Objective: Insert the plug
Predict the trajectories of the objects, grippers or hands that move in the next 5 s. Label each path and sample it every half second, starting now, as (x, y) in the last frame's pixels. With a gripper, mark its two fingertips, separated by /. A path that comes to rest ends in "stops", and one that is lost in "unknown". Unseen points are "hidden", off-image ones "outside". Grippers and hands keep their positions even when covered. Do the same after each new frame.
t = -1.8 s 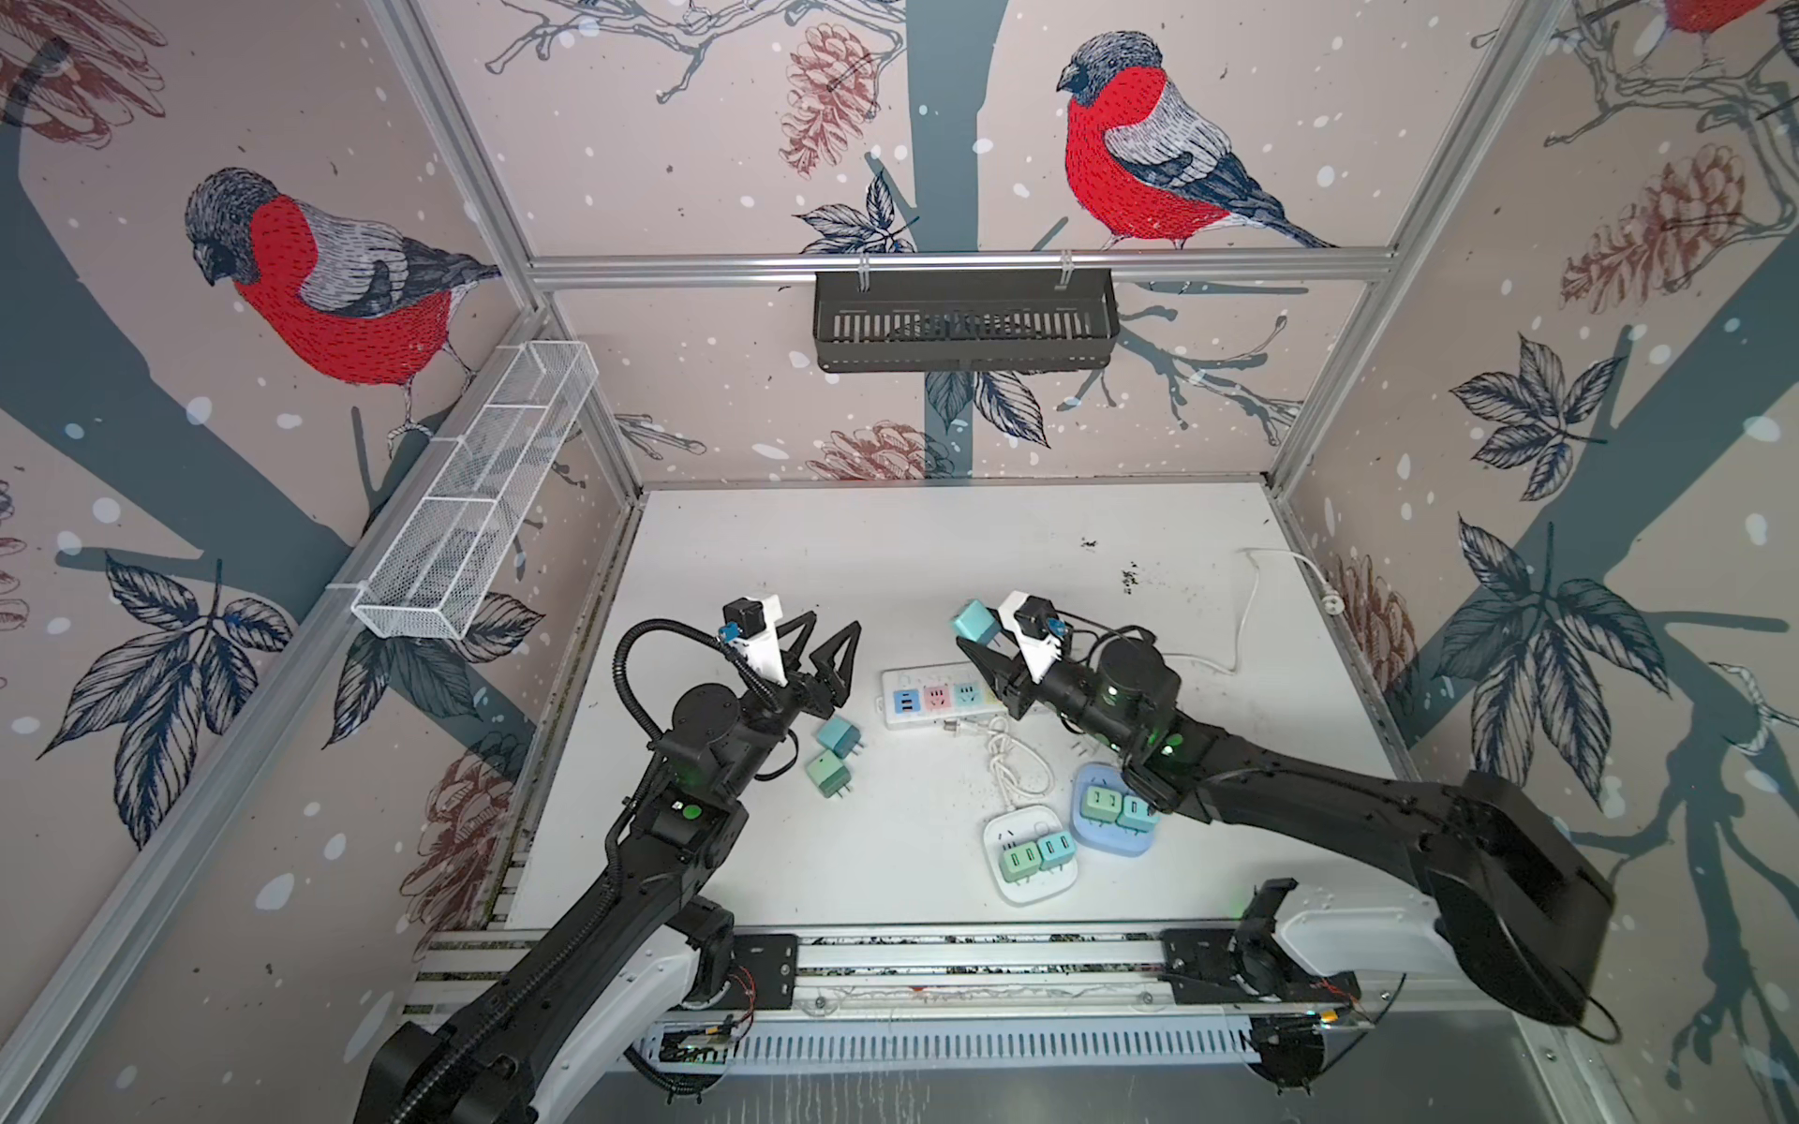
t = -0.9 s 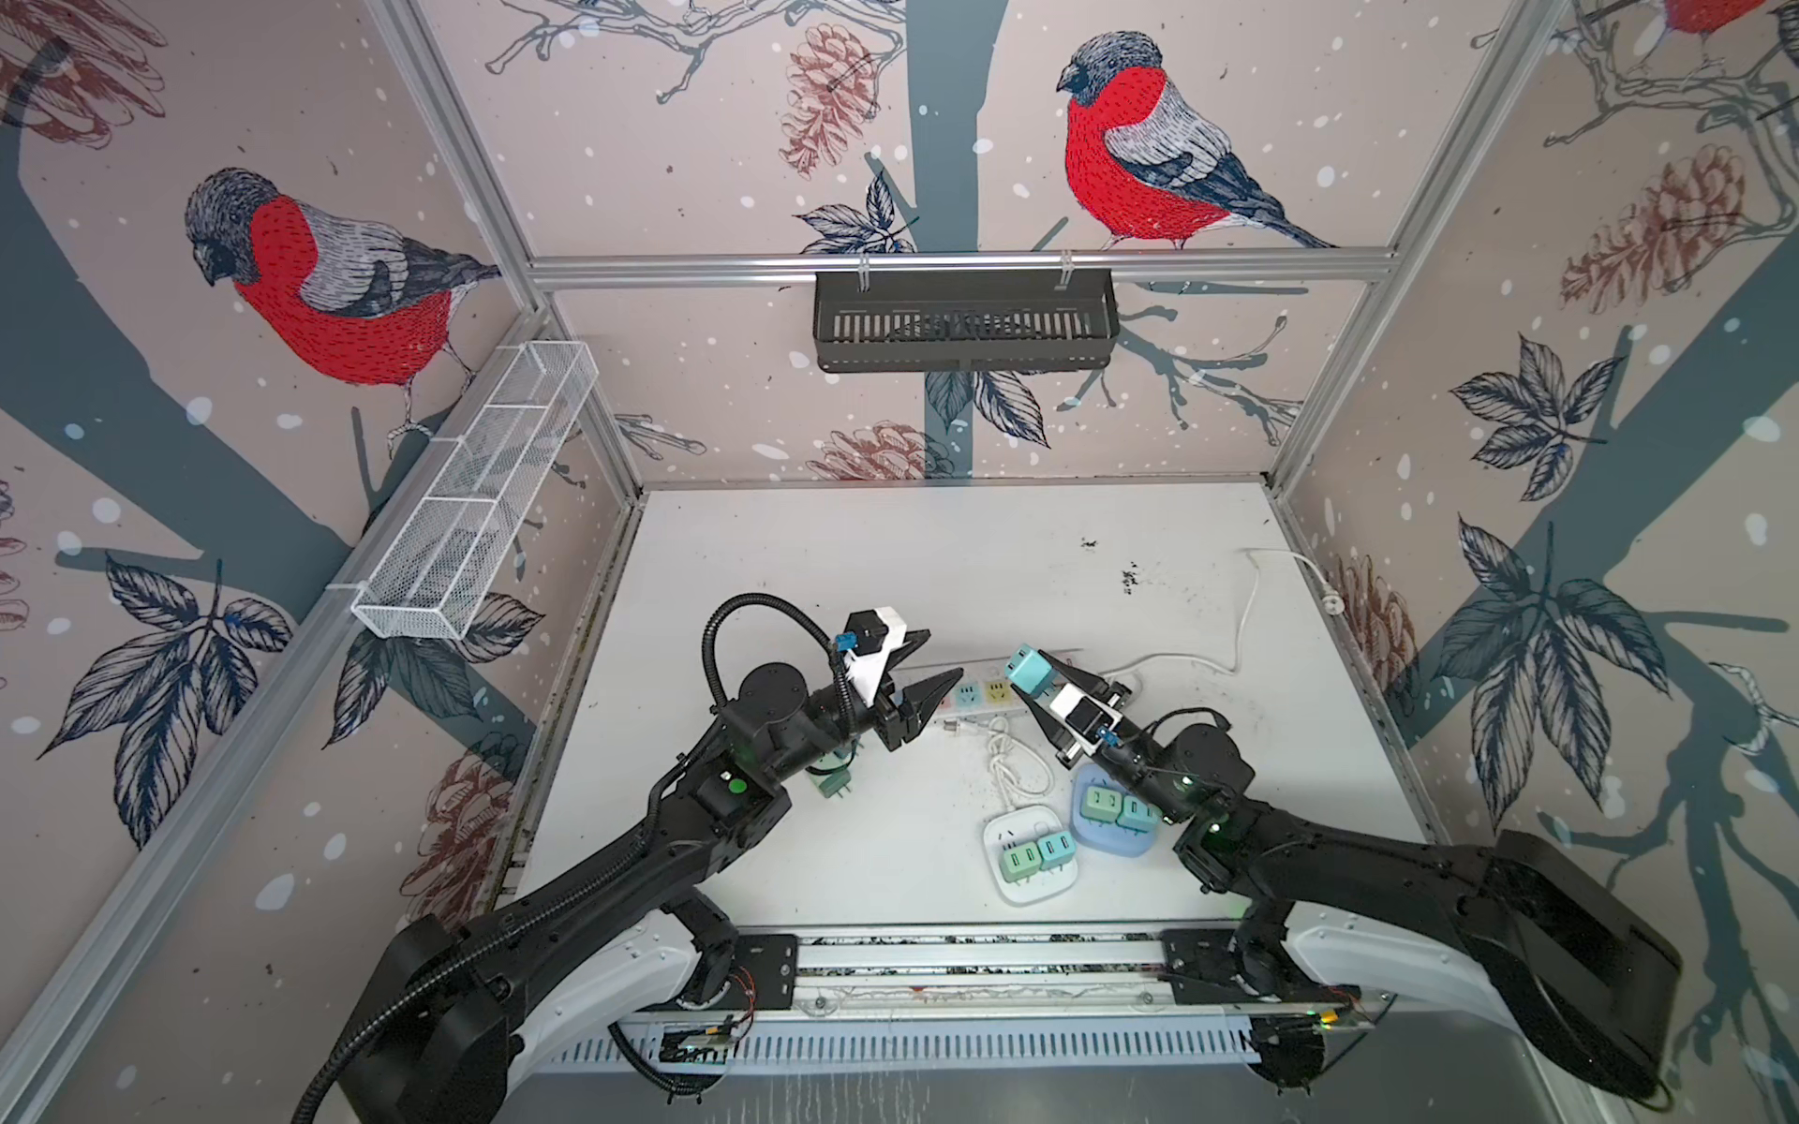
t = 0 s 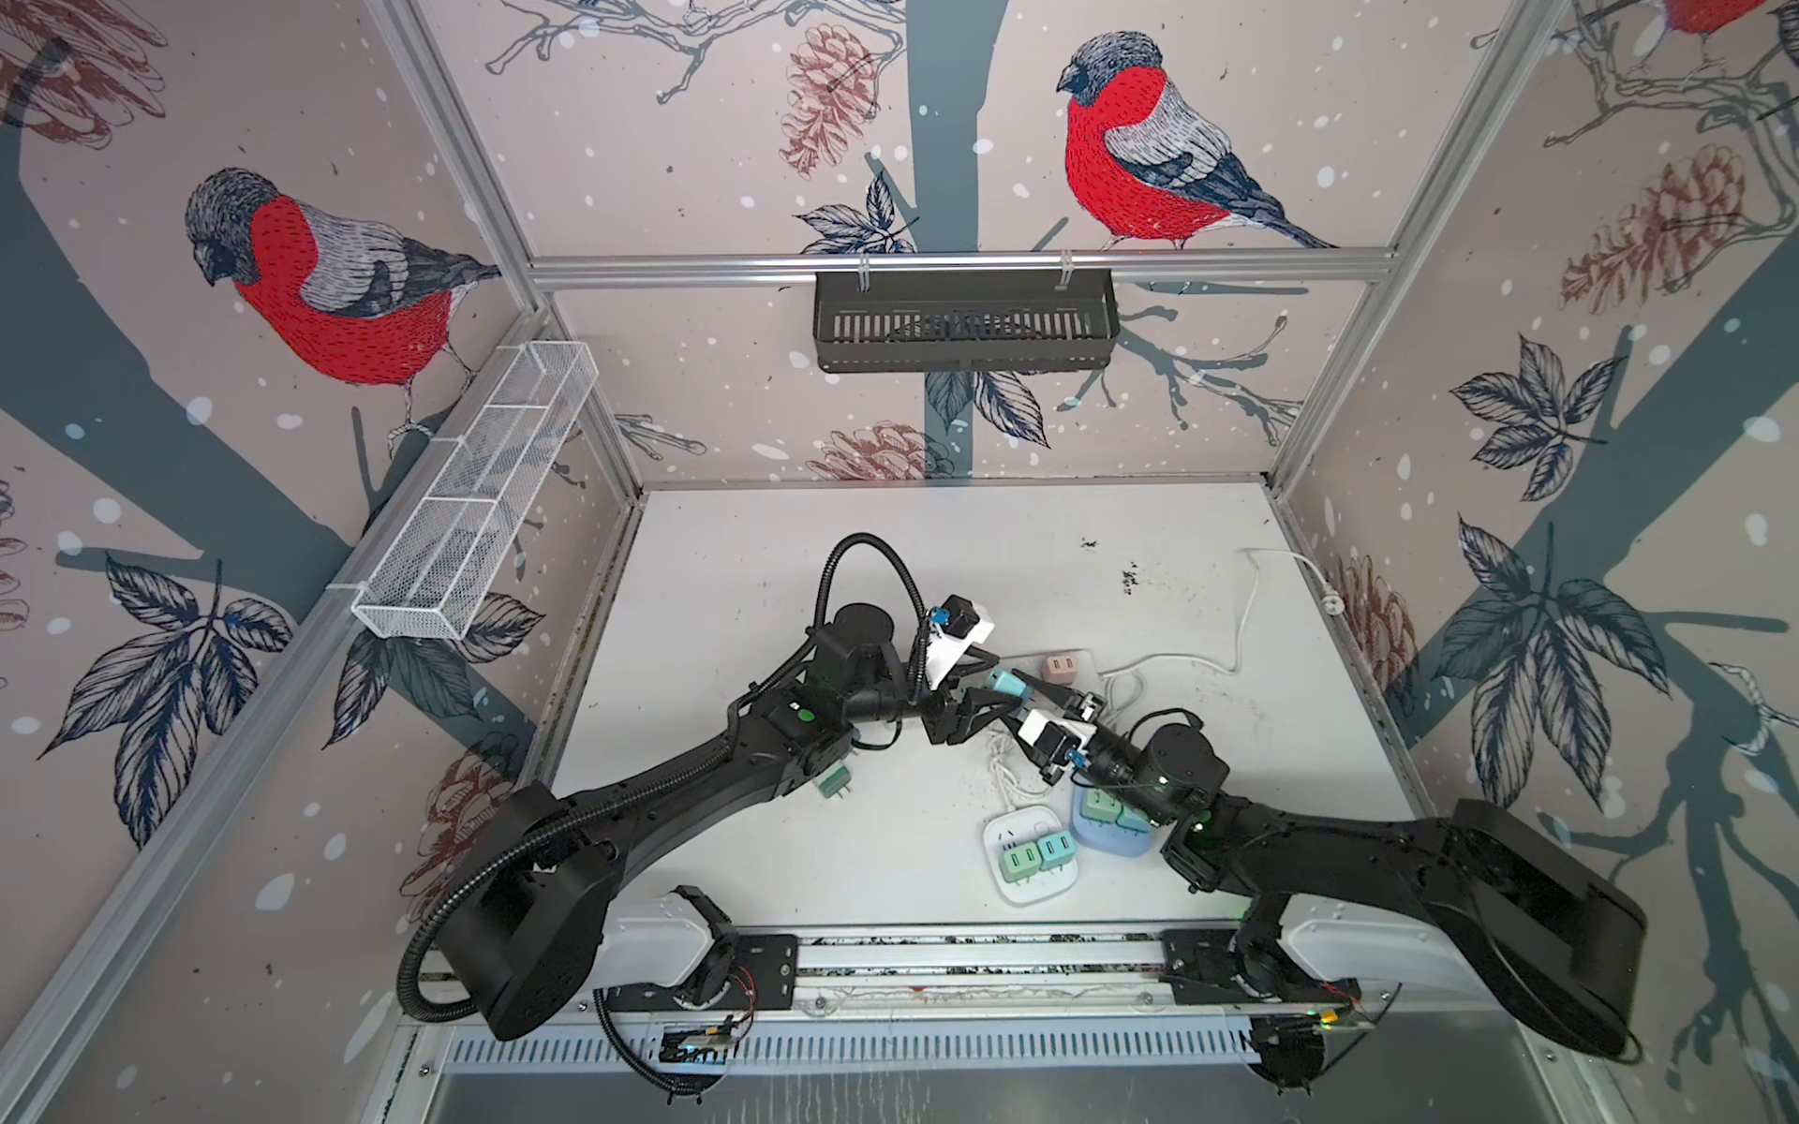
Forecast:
robot's left gripper: (999, 662)/(1020, 701) (1011, 675)/(1025, 704) (1016, 678)/(1025, 695) (1009, 682)/(1019, 700) (933, 669)/(948, 689) (936, 645)/(951, 663) (962, 641)/(974, 661) (989, 664)/(998, 684) (1012, 656)/(1018, 677) (1029, 659)/(1034, 679) (1030, 664)/(1036, 683)
robot's right gripper: (993, 705)/(1012, 674) (991, 704)/(1010, 673) (989, 701)/(1009, 670) (980, 713)/(1029, 646) (1039, 675)/(1104, 622) (1100, 602)/(1176, 585) (1145, 590)/(1217, 595) (1172, 598)/(1242, 609) (1168, 588)/(1237, 600) (1164, 588)/(1232, 600) (1153, 584)/(1220, 593)

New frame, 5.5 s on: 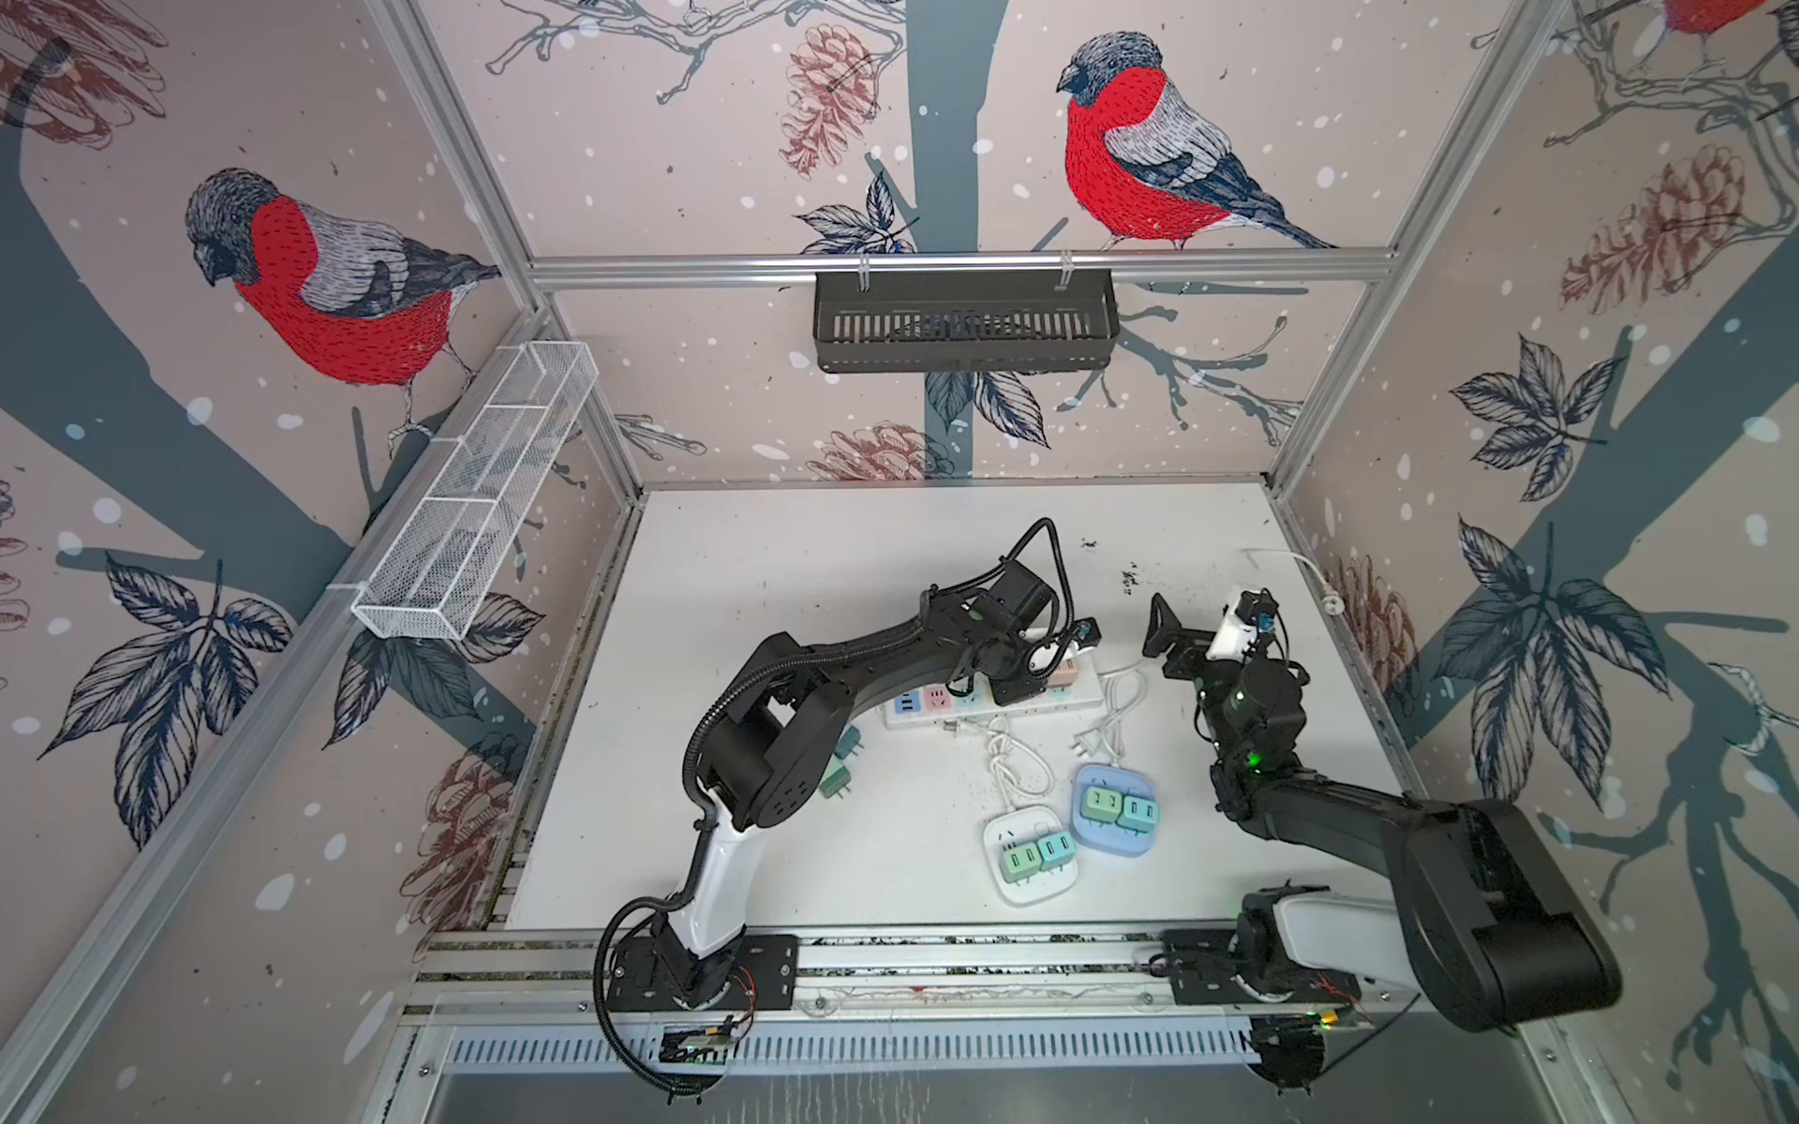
robot's left gripper: (1034, 667)/(1039, 686) (1039, 669)/(1044, 688) (1042, 669)/(1049, 688) (1010, 622)/(1040, 687) (849, 638)/(914, 669) (863, 619)/(928, 647) stops
robot's right gripper: (1156, 597)/(1224, 605) (1158, 587)/(1226, 597) (1178, 580)/(1243, 601) (1173, 586)/(1238, 606) (1148, 577)/(1182, 584) (1074, 617)/(1101, 620) (1053, 637)/(1085, 639) (1056, 635)/(1096, 636) (1075, 640)/(1114, 642) (1062, 643)/(1097, 642) (1064, 641)/(1094, 641)

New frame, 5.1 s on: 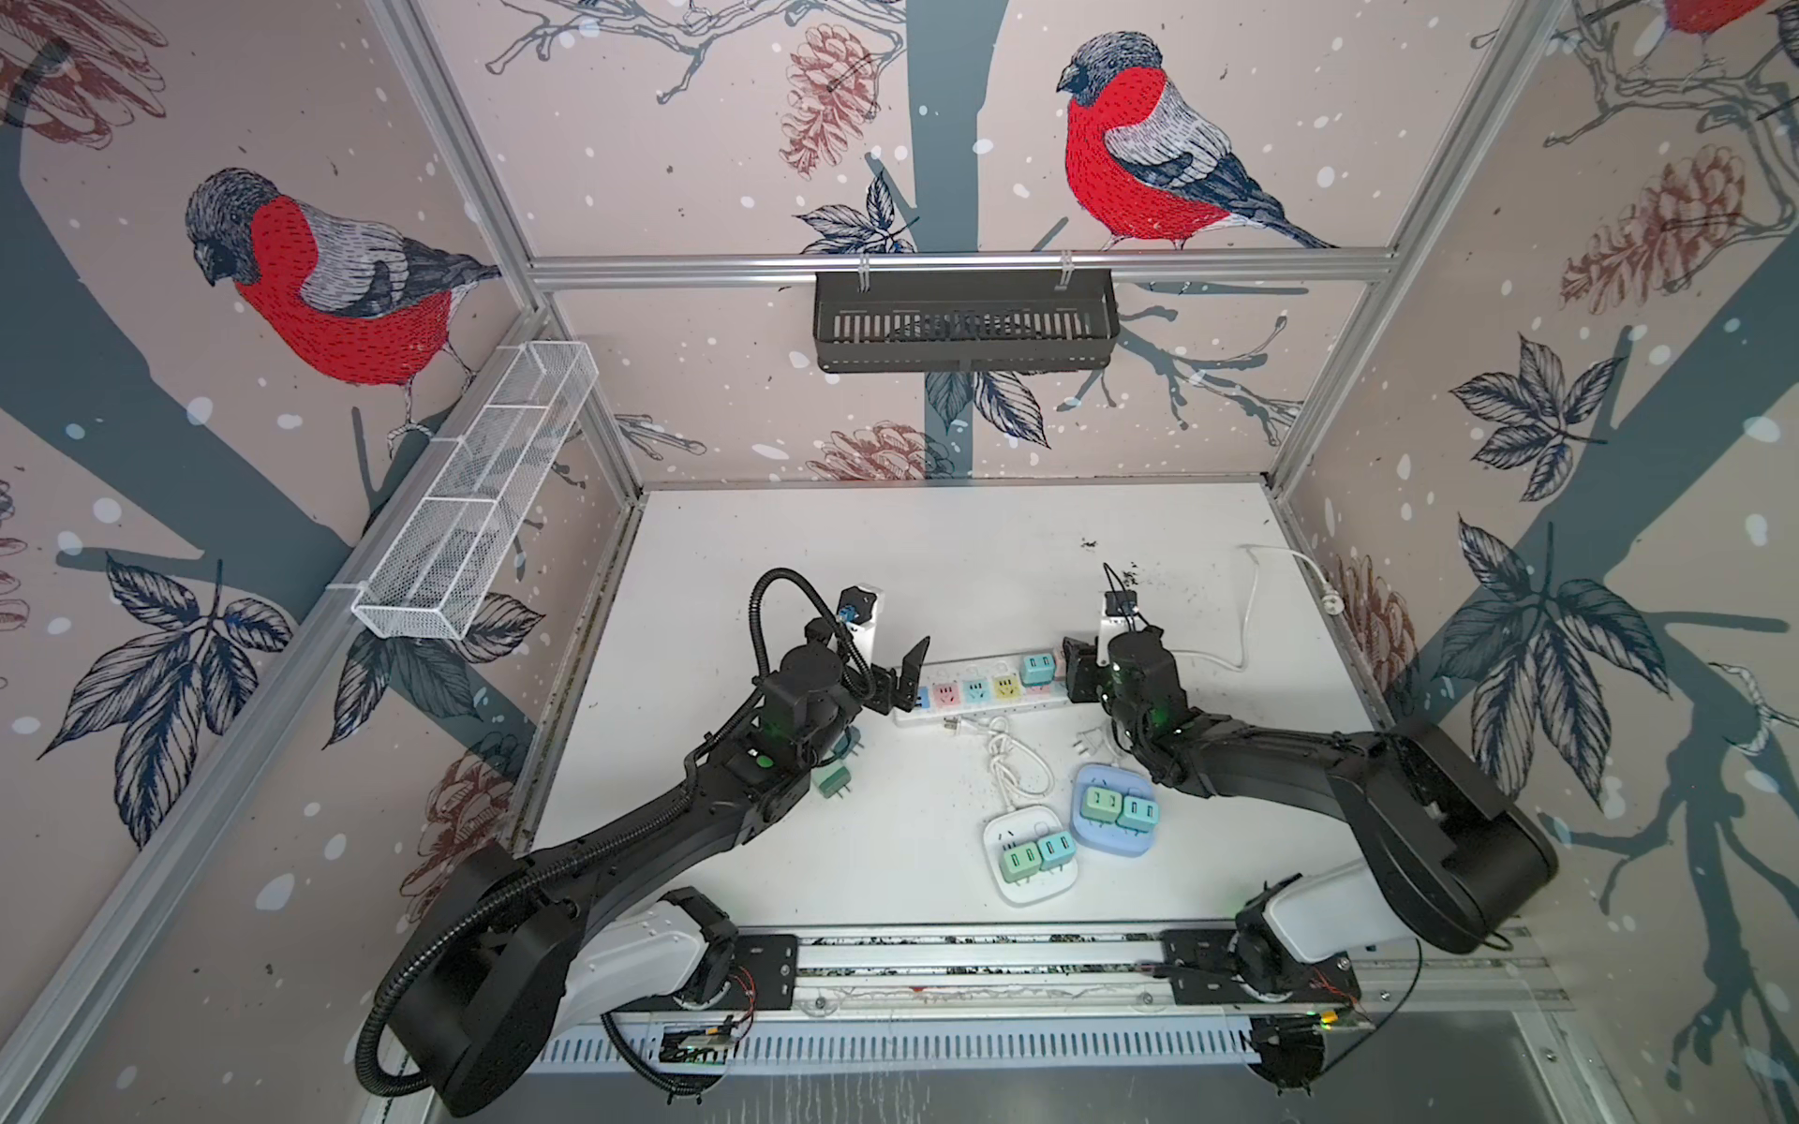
teal plug: (838, 736) (838, 736) (838, 736) (838, 736) (838, 736) (838, 736) (838, 733) (838, 730) (850, 709) (896, 613) (948, 567)
robot's left gripper: (859, 613)/(926, 640) (858, 612)/(926, 639) (827, 625)/(898, 646) (803, 623)/(876, 636) (732, 642)/(803, 622) (719, 654)/(788, 628) (718, 653)/(787, 625) (720, 651)/(789, 624) (722, 650)/(791, 624) (735, 637)/(805, 618) (781, 626)/(852, 629)
robot's right gripper: (1065, 643)/(1094, 642) (1062, 650)/(1090, 649) (1064, 635)/(1108, 632) (953, 697)/(992, 674) (854, 738)/(888, 711) (825, 751)/(855, 723) (835, 751)/(865, 723) (827, 745)/(858, 717) (832, 742)/(854, 722) (868, 654)/(893, 633) (943, 539)/(973, 518)

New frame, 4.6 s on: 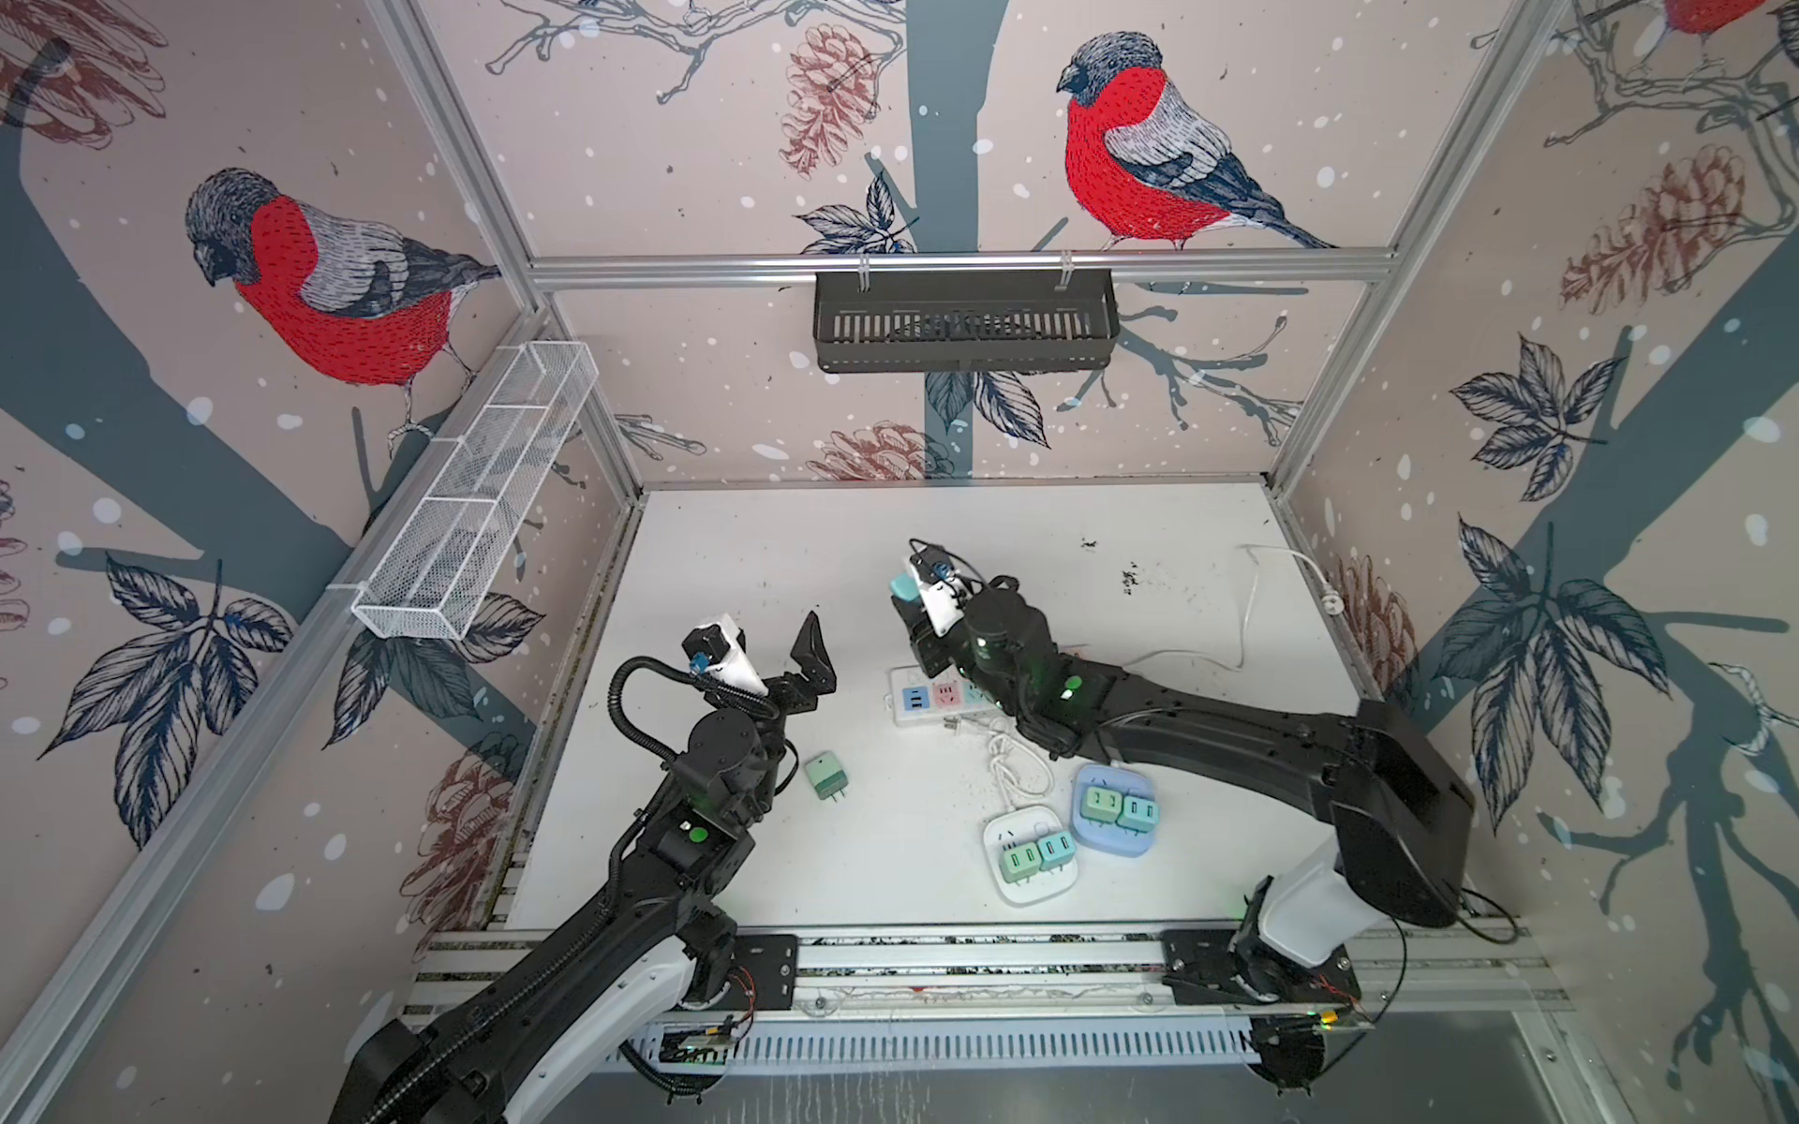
teal plug: (908, 587) (959, 566) (958, 629) (954, 659) (966, 677) (967, 679) (985, 677) (987, 677) (989, 677) (972, 677) (951, 677)
robot's left gripper: (742, 631)/(812, 615) (800, 626)/(871, 639) (886, 631)/(937, 673) (916, 630)/(964, 678) (935, 630)/(977, 672) (953, 638)/(988, 679) (965, 644)/(997, 686) (988, 658)/(1008, 694) (996, 668)/(1007, 685) (929, 650)/(945, 663) (937, 651)/(952, 668)
robot's right gripper: (893, 600)/(921, 580) (945, 584)/(972, 560) (941, 643)/(962, 613) (939, 666)/(959, 636) (949, 690)/(969, 662) (950, 693)/(970, 664) (968, 694)/(990, 664) (972, 693)/(994, 663) (968, 693)/(996, 658) (974, 686)/(1034, 625) (1122, 552)/(1205, 546)

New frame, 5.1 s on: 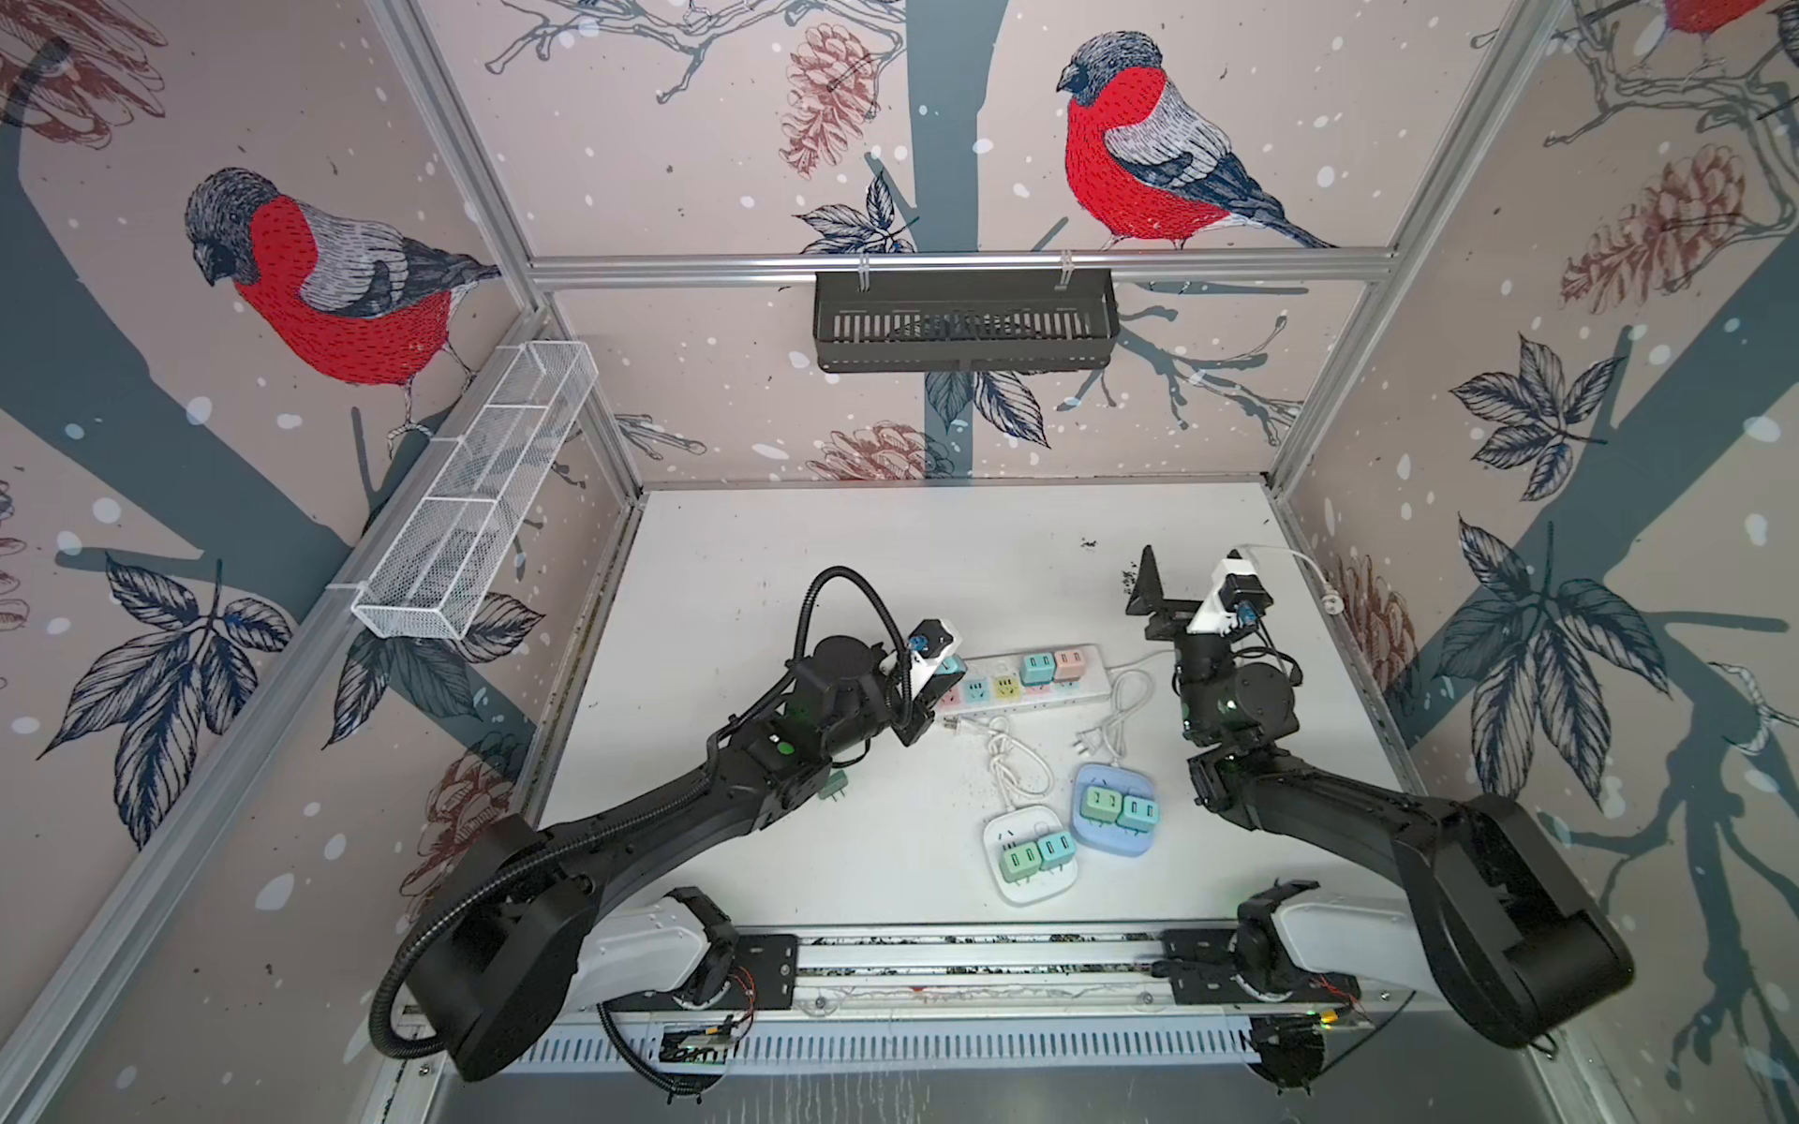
teal plug: (947, 677) (970, 688) (973, 691) hidden hidden (1006, 672) stops
robot's left gripper: (947, 655)/(961, 673) (972, 686)/(982, 703) (988, 661)/(995, 680) (1004, 660)/(1010, 677) (1012, 663)/(1017, 681) (1014, 664)/(1019, 682) (1017, 668)/(1022, 685) (1008, 619)/(1029, 683) (890, 609)/(949, 663) (785, 625)/(861, 650) (759, 625)/(835, 635)
robot's right gripper: (1147, 549)/(1227, 553) (1166, 558)/(1240, 573) (1173, 558)/(1244, 575) (1177, 557)/(1247, 575) (1178, 559)/(1247, 577) (1181, 562)/(1250, 581) (1181, 562)/(1249, 582) (1182, 560)/(1250, 580) (1185, 550)/(1250, 575) (1128, 552)/(1189, 557) (987, 648)/(1048, 622)

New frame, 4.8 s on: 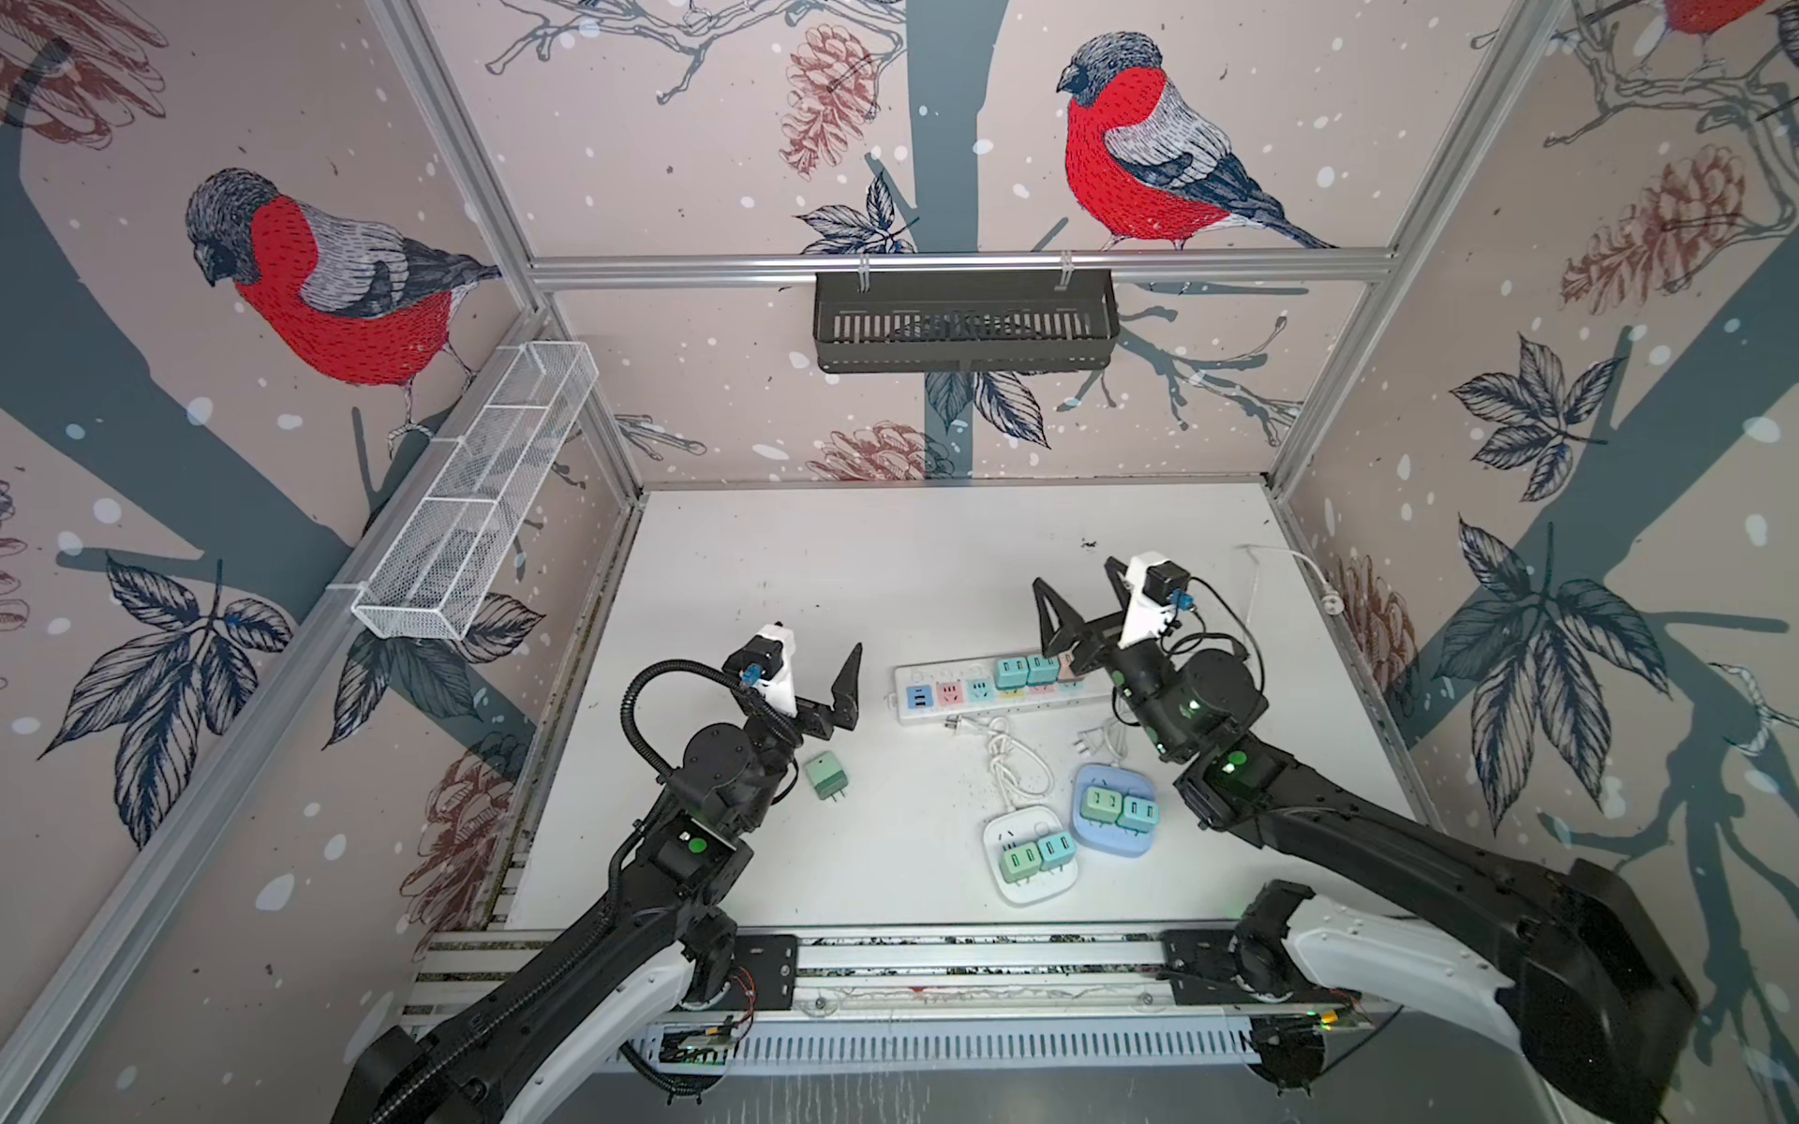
green plug: (826, 773) (826, 773) (826, 773) (826, 773) hidden (879, 725) (990, 570) (1008, 577) (1002, 632) (973, 669) (975, 672)
robot's left gripper: (781, 625)/(856, 645) (732, 633)/(805, 628) (704, 650)/(768, 630) (702, 649)/(765, 629) (694, 653)/(755, 627) (717, 635)/(769, 618) (797, 610)/(842, 619) (851, 618)/(886, 638) (900, 634)/(926, 666) (927, 640)/(948, 676) (944, 645)/(962, 680)
robot's right gripper: (1040, 580)/(1107, 561) (913, 728)/(968, 691) (827, 785)/(877, 744) (800, 798)/(840, 762) (811, 792)/(835, 771) (863, 736)/(889, 714) (978, 565)/(1009, 542) (991, 589)/(1018, 563) (988, 648)/(1009, 619) (958, 679)/(971, 650) (960, 683)/(973, 655)

